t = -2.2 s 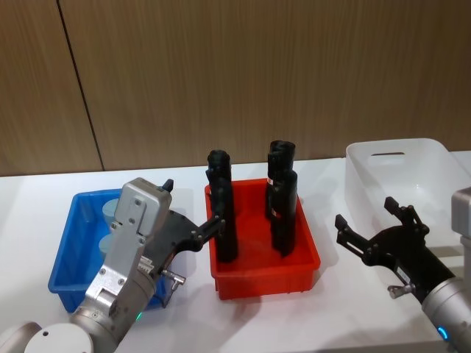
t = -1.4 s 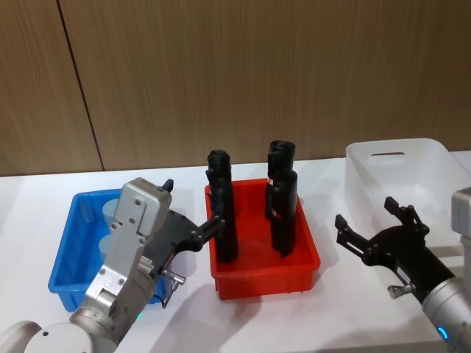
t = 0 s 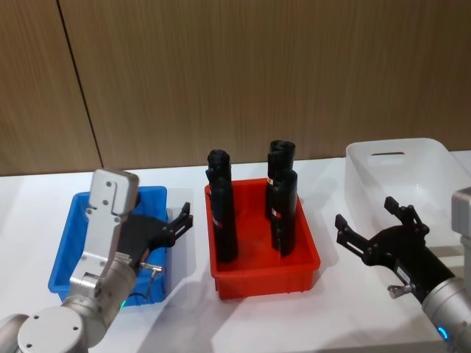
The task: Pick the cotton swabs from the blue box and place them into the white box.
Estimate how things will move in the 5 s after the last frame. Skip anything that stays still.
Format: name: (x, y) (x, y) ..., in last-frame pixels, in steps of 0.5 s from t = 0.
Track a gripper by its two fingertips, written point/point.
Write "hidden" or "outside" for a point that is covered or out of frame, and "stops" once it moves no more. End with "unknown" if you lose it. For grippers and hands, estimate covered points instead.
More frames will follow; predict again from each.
cotton swab jar with blue lid: hidden (116, 256) (116, 256) (116, 256) (116, 256) (116, 256) (114, 257) (114, 242) (134, 209) (173, 187) (216, 170)
robot's left gripper: (138, 200)/(185, 211) (112, 214)/(158, 218) (98, 225)/(143, 226) (94, 235)/(138, 235) (93, 242)/(136, 240) (92, 243)/(134, 242) (96, 246)/(124, 244) (95, 232)/(124, 232) (115, 192)/(144, 197) (151, 164)/(180, 174) (200, 148)/(227, 163)

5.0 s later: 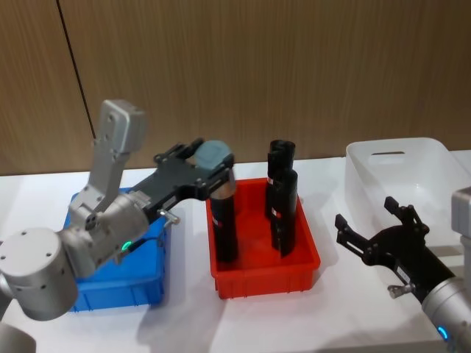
cotton swab jar with blue lid: (216, 170) (272, 167) (301, 164) (324, 163) (328, 162) stops
robot's left gripper: (200, 148)/(227, 163) (255, 142)/(279, 159) (299, 137)/(321, 154) (313, 135)/(335, 152) (317, 135)/(339, 151) (318, 134)/(340, 151) stops
robot's right gripper: (338, 217)/(386, 200) (338, 217)/(386, 200) (338, 217)/(386, 200) (338, 217)/(386, 200) (334, 216)/(381, 194) (334, 205)/(380, 181) (328, 197)/(373, 172) (318, 190)/(362, 165) (311, 187)/(354, 162) (314, 182)/(344, 164) (315, 180)/(343, 164)

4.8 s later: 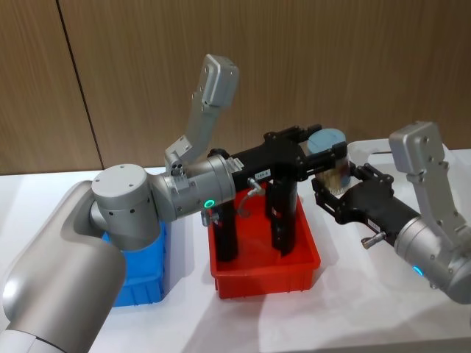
cotton swab jar with blue lid: (330, 161) (330, 159) (337, 160) (362, 161) (399, 163) (422, 177) (443, 227) (447, 238) stops
robot's left gripper: (319, 134)/(340, 150) (313, 131)/(345, 155) (313, 131)/(345, 155) (313, 131)/(345, 155) (313, 131)/(345, 155) (313, 131)/(345, 155) (313, 131)/(345, 155) (313, 131)/(345, 155) (309, 133)/(342, 157) (278, 147)/(313, 171) (242, 162)/(281, 186)
robot's right gripper: (315, 181)/(343, 164) (315, 179)/(343, 163) (320, 179)/(347, 163) (347, 178)/(375, 165) (385, 176)/(413, 166) (403, 182)/(433, 174) (403, 184)/(446, 175) (405, 183)/(449, 173) (404, 183)/(448, 173) (386, 191)/(430, 180) (362, 203)/(408, 189)

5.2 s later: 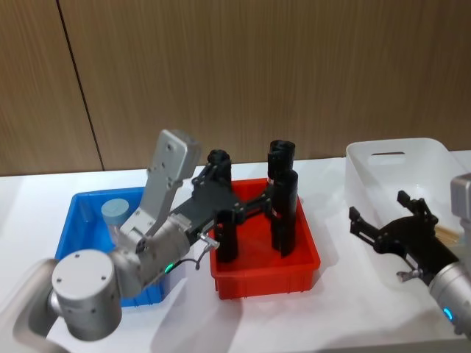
robot's left gripper: (230, 167)/(270, 191) (197, 179)/(241, 202) (172, 187)/(219, 209) stops
robot's right gripper: (353, 209)/(399, 193) (339, 217)/(386, 200) (338, 217)/(386, 200) (338, 217)/(386, 200) (337, 217)/(384, 200) (331, 210)/(374, 192) (320, 198)/(358, 179) (298, 191)/(331, 170) (283, 188)/(314, 168) (277, 188)/(306, 168) (272, 186)/(300, 167)

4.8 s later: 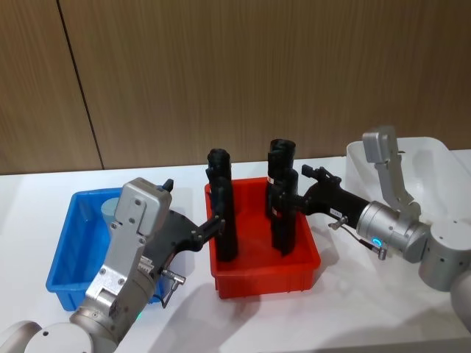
black garbage bag roll: (283, 213) (283, 213) (283, 211) (281, 202) (292, 167) (329, 129) (370, 119) (394, 134) (411, 153) (400, 187) (388, 195)
robot's right gripper: (274, 187)/(302, 168) (269, 186)/(297, 167) (266, 184)/(288, 168) (266, 176)/(280, 165) (274, 135)/(287, 126) (317, 89)/(331, 81) (373, 74)/(388, 67) (400, 92)/(417, 86) (404, 111)/(420, 106) (400, 121)/(422, 114) (391, 124)/(431, 113)

